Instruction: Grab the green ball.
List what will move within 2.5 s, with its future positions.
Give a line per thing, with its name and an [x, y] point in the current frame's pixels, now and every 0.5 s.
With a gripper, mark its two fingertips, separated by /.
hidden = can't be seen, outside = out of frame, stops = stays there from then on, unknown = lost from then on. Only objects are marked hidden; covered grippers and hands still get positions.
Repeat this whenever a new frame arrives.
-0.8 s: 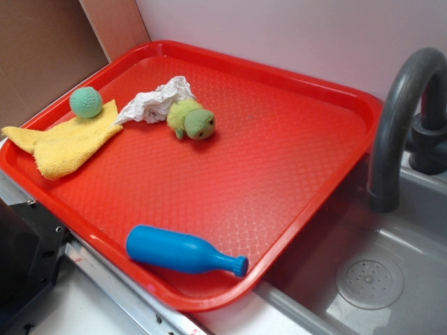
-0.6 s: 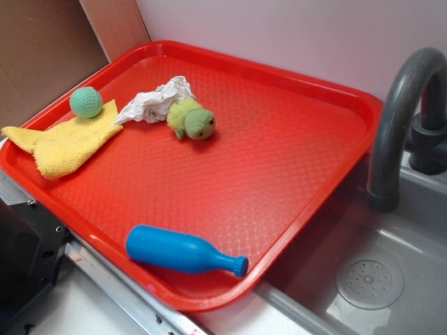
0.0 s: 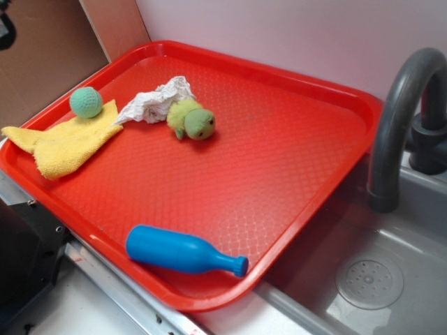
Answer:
robot's right gripper: outside/[13, 45] [18, 33]/[35, 56] [51, 57]/[65, 79] [71, 79]/[83, 102] [82, 94]/[94, 117] [88, 111]/[97, 127]

